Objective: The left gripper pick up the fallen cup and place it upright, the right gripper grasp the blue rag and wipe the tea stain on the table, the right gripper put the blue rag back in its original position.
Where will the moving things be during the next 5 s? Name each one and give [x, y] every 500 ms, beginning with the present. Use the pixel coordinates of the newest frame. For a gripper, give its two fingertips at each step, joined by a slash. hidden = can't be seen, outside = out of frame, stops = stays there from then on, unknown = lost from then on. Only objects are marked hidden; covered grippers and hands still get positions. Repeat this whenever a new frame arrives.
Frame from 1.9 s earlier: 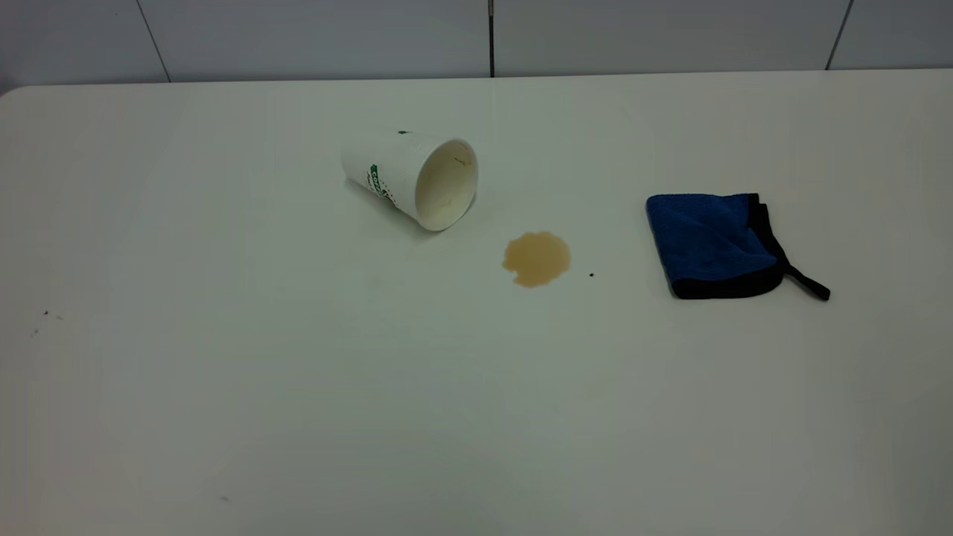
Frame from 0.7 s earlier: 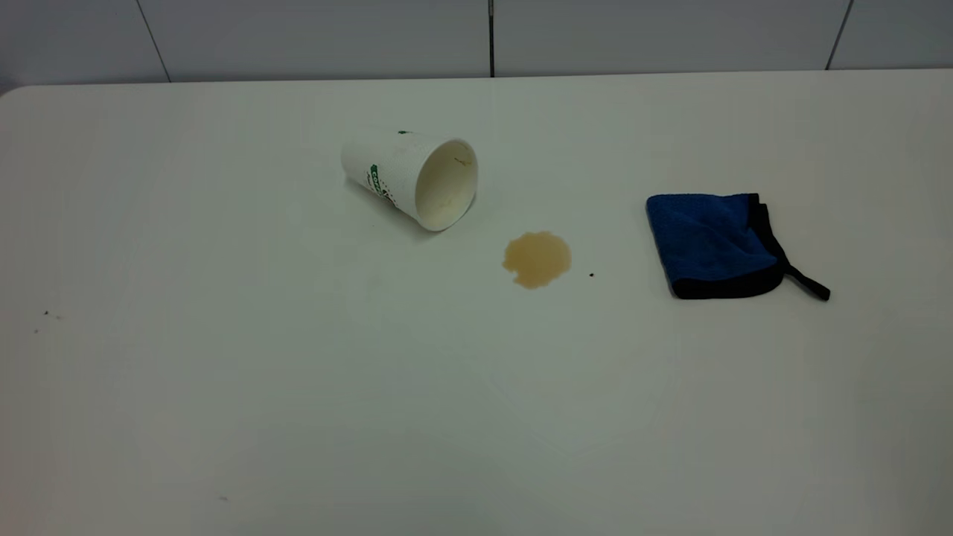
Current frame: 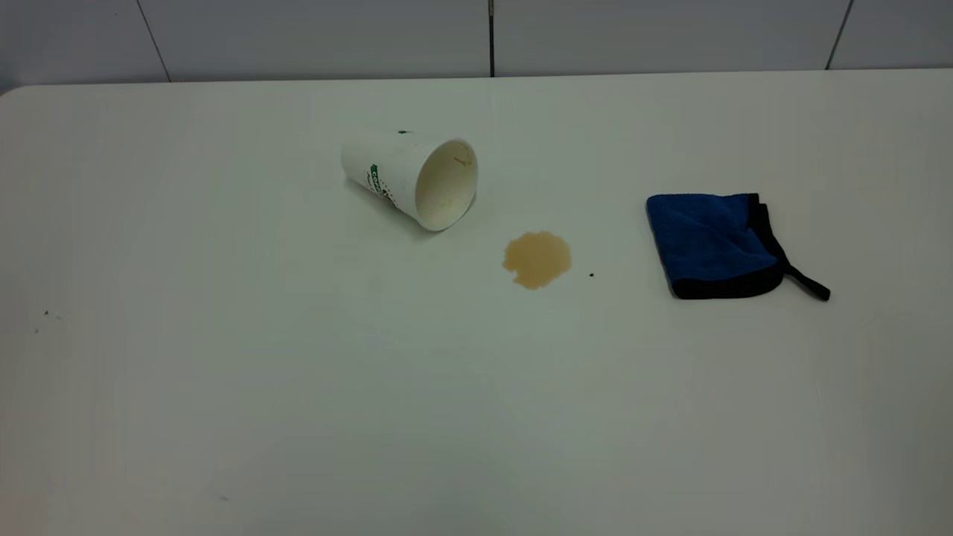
robot's left gripper: outside outside [146, 103]/[210, 123] [356, 101]/[408, 132] [428, 120]/[471, 162] [417, 92]/[462, 134] [407, 131]/[448, 174] [392, 124]/[429, 167] [384, 117]/[386, 119] [360, 119]/[361, 119] [377, 171]/[378, 171]

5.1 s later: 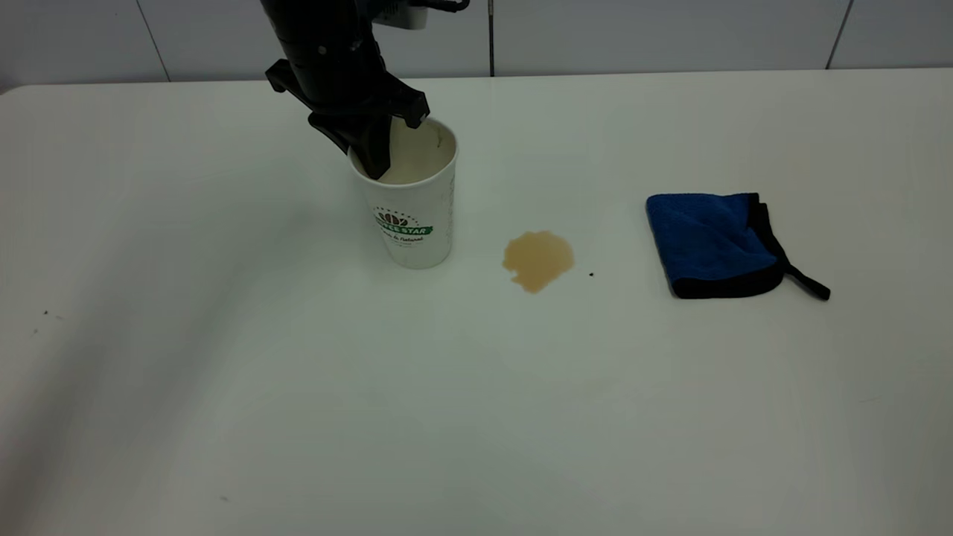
robot's left gripper: [378, 171]/[379, 171] [369, 161]/[391, 168] outside/[381, 6] outside outside outside outside outside outside outside outside

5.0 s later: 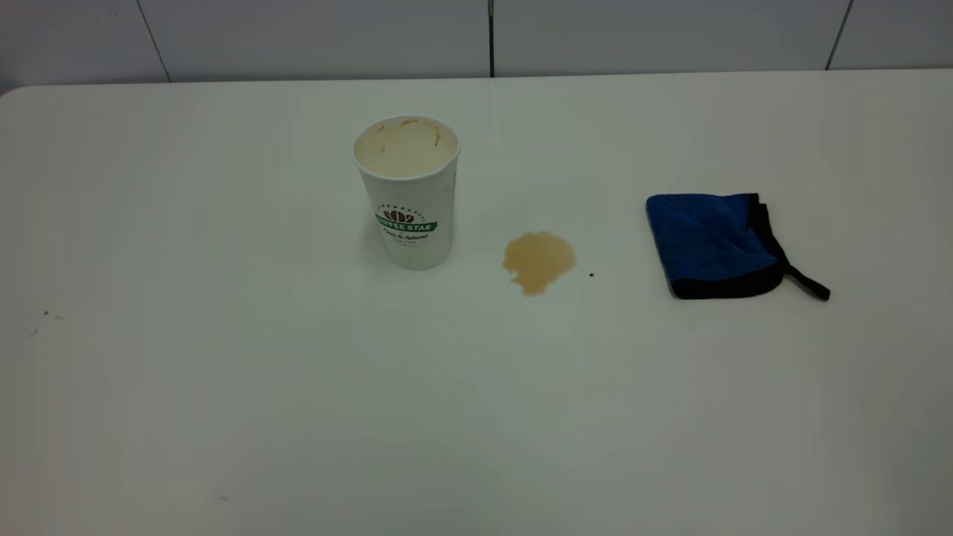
blue rag with black trim: [718, 246] [718, 246] [718, 246] [718, 246] [718, 246] [706, 242] [632, 238] [548, 291] [546, 319] [564, 298] [579, 268]
robot's right gripper: outside outside [911, 179]/outside [729, 231]/[781, 215] [693, 221]/[739, 202] [700, 244]/[723, 230] [623, 224]/[627, 221] [519, 278]/[523, 275] [566, 311]/[568, 308] [566, 247]/[569, 244] [571, 272]/[574, 268]

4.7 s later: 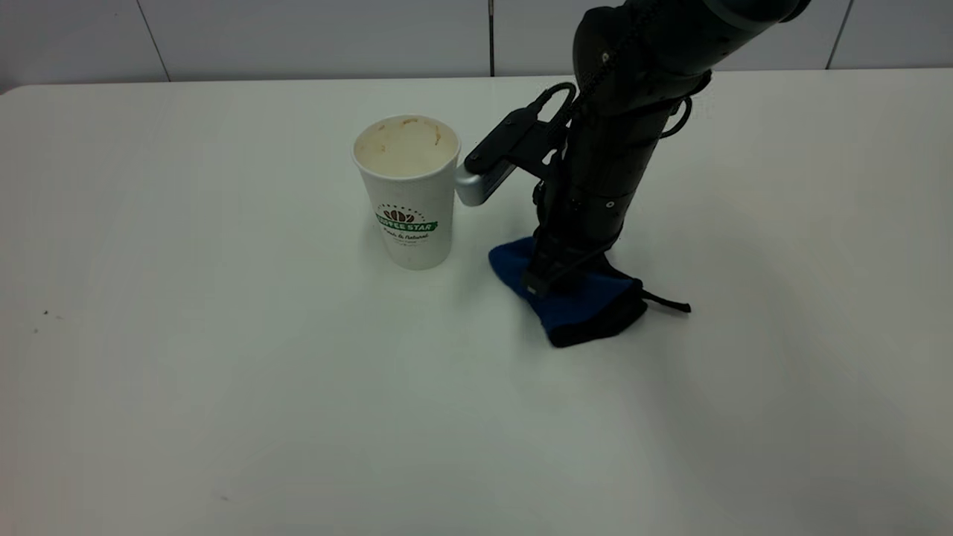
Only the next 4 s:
blue rag with black trim: [572, 289] [585, 252] [712, 257] [755, 240] stops
robot's right gripper: [559, 277]/[562, 273] [575, 234]/[578, 231] [686, 250]/[690, 247] [743, 222]/[757, 216] [744, 90]/[808, 67] outside outside outside outside

